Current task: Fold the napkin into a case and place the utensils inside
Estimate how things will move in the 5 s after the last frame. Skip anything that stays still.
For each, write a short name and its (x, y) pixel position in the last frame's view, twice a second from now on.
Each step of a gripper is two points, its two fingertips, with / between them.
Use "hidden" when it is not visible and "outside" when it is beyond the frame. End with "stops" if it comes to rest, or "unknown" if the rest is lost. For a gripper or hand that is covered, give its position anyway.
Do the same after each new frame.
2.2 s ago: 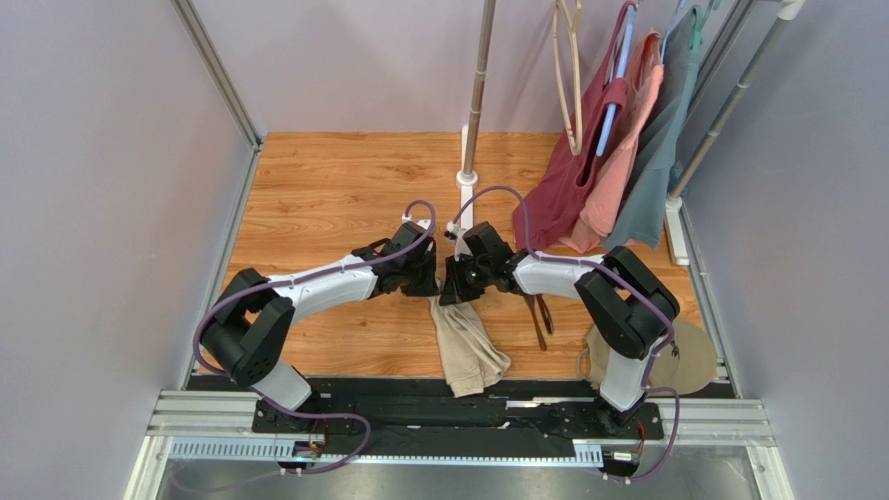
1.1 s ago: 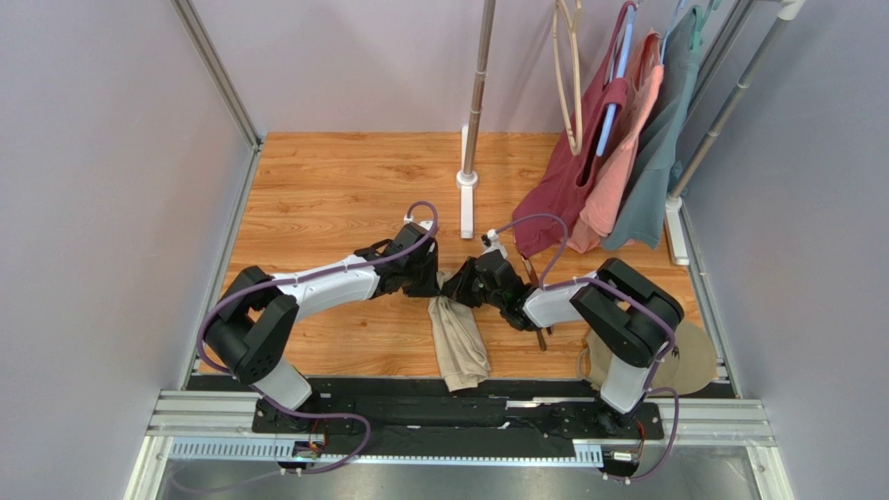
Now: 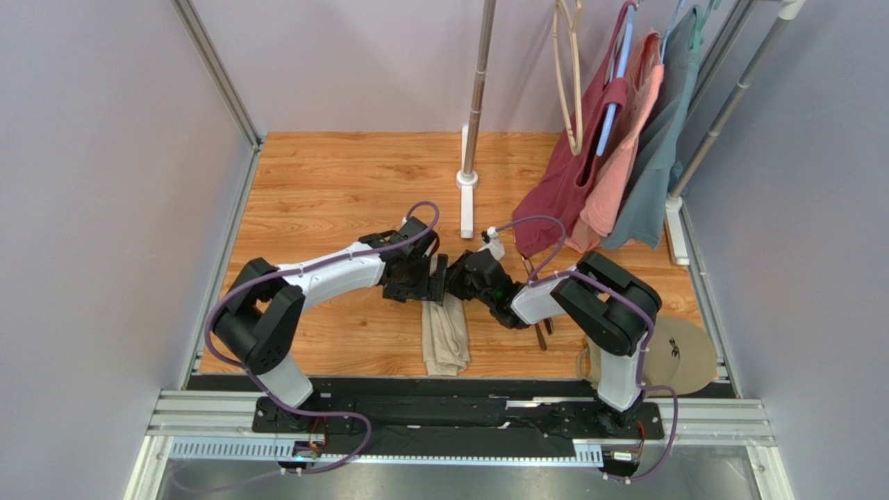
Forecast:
robot's left gripper: (408, 300)/(441, 302) (407, 297)/(440, 299) (408, 296)/(440, 299) (412, 296)/(442, 297) (423, 291)/(447, 290) (430, 291)/(433, 290) (432, 293)/(432, 293) stops

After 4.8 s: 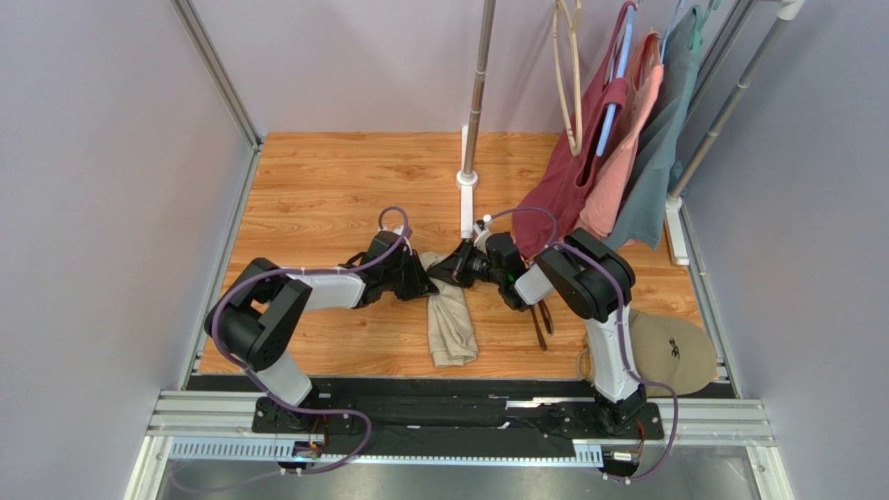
robot's left gripper: (437, 292)/(438, 292) (421, 265)/(423, 264) (430, 268)/(432, 268) (425, 260)/(429, 261) (426, 264)/(430, 265) (428, 265)/(432, 267) (427, 265)/(434, 267) (428, 266)/(434, 267) (433, 266)/(433, 266) (434, 269)/(434, 269) (411, 282)/(430, 282)

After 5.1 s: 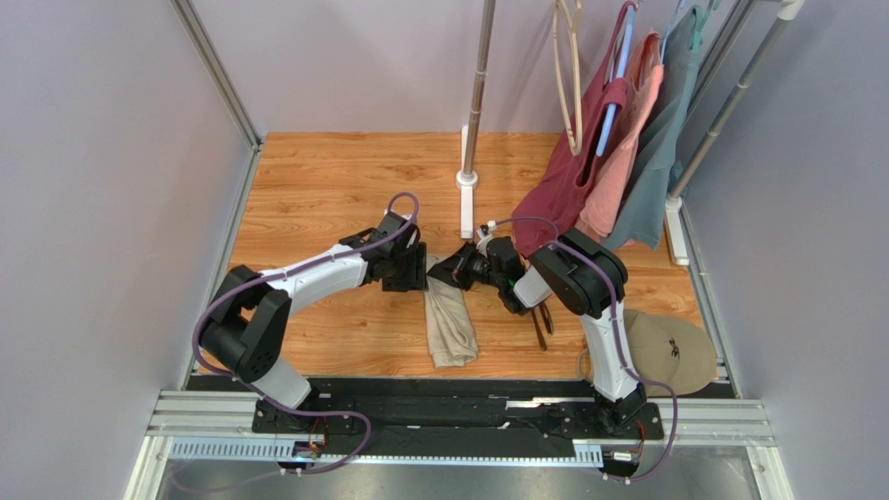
robot's left gripper: (409, 289)/(428, 288) (410, 304)/(431, 300) (425, 297)/(444, 291) (433, 298)/(433, 298) (434, 298)/(434, 298) (438, 297)/(438, 297) (439, 296)/(439, 296) (425, 304)/(441, 296) (435, 333)/(436, 333) stops
robot's right gripper: (427, 270)/(427, 270) (426, 271)/(426, 271) (425, 271)/(425, 271) (430, 281)/(436, 284) (456, 320)/(470, 317) (447, 337)/(464, 323) (448, 347)/(464, 330) (457, 337)/(458, 336) (454, 333)/(454, 333) (446, 338)/(446, 338) (441, 340)/(442, 340)

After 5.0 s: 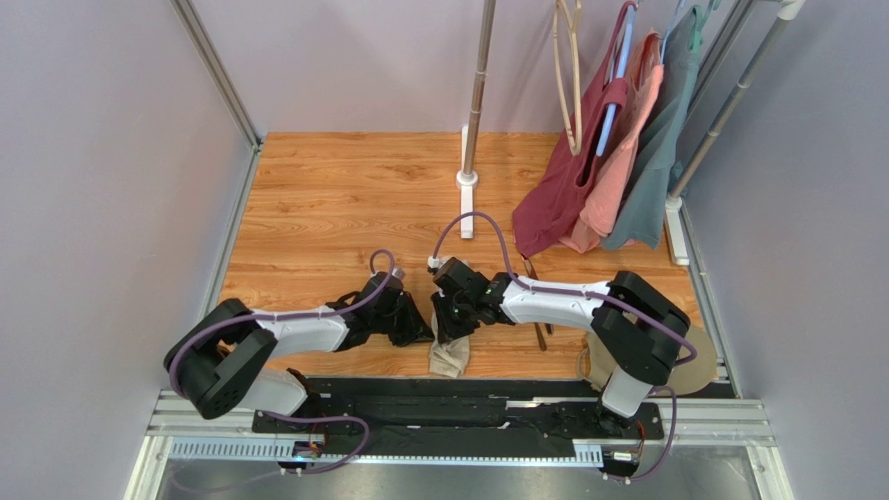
beige cloth napkin: (450, 319) (452, 320) (453, 318) (450, 318) (437, 306) (433, 296) stops
robot's left gripper: (435, 337)/(435, 337) (418, 322)/(421, 321) (458, 293)/(458, 293) (443, 311)/(443, 311) (419, 309)/(420, 308) (393, 244)/(399, 242) (394, 252)/(398, 251) (403, 250)/(408, 250) (403, 253)/(403, 253) (408, 257)/(408, 257) (412, 257)/(412, 257)
robot's right gripper: (440, 341)/(442, 340) (431, 337)/(444, 334) (469, 319)/(469, 319) (443, 359)/(443, 359) (439, 347)/(439, 347) (438, 301)/(446, 299) (422, 256)/(422, 256) (413, 256)/(413, 256) (409, 259)/(409, 259) stops

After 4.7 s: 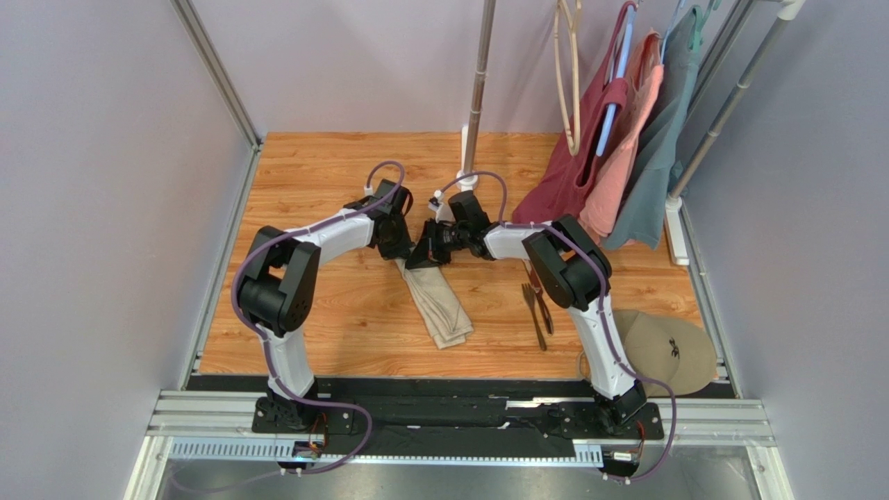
beige cloth napkin: (435, 296) (438, 299) (442, 300) (442, 299) (446, 302) (445, 299) (406, 301) (392, 314) (409, 305) (419, 302) (419, 302)
robot's left gripper: (409, 256)/(409, 256) (413, 257)/(413, 257) (416, 257)/(416, 257) (380, 245)/(391, 240) (349, 274)/(359, 268) (352, 278)/(362, 272) (352, 279)/(361, 273) (350, 281)/(360, 276) (363, 282)/(372, 278) (396, 298)/(399, 297) (413, 275)/(414, 275)
robot's right gripper: (405, 266)/(405, 266) (411, 266)/(411, 266) (411, 282)/(411, 282) (410, 281)/(438, 270) (428, 319)/(450, 299) (441, 303)/(442, 301) (403, 301)/(403, 301) (385, 309)/(385, 309) (411, 302)/(413, 303) (441, 290)/(458, 294) (444, 330)/(447, 330)

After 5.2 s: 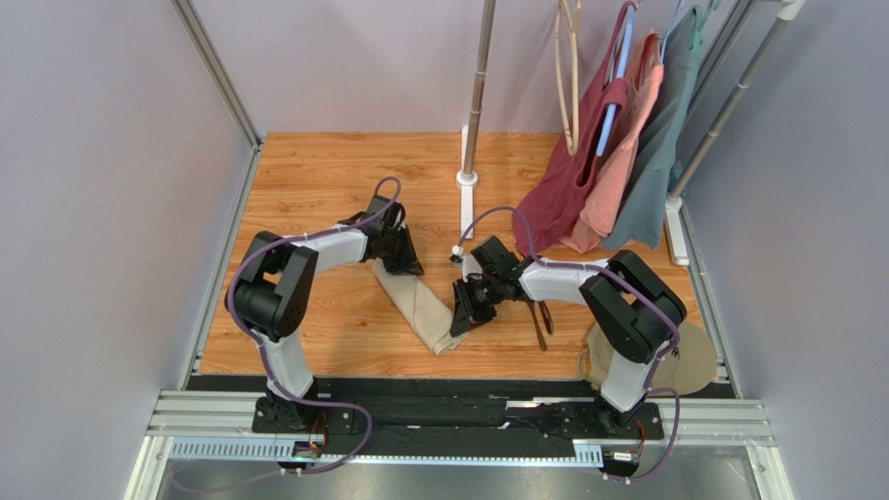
beige cloth napkin: (418, 303) (417, 299) (413, 293) (415, 284) (417, 281) (417, 282) (407, 290) (397, 293) stops
robot's left gripper: (422, 272)/(422, 272) (399, 250)/(402, 249) (391, 261)/(392, 261) (386, 267)/(387, 266) (382, 266)/(384, 266) (393, 271)/(394, 270) (383, 293)/(383, 293) (383, 315)/(384, 314) (384, 311)/(384, 311) (378, 335)/(378, 335) (384, 311)/(389, 309)
robot's right gripper: (452, 333)/(454, 333) (449, 317)/(453, 316) (445, 339)/(448, 338) (456, 302)/(458, 302) (474, 294)/(481, 293) (467, 295)/(472, 294) (451, 317)/(453, 317) (431, 270)/(434, 270) (475, 260)/(504, 257) (528, 280)/(547, 282) (525, 302)/(540, 301)

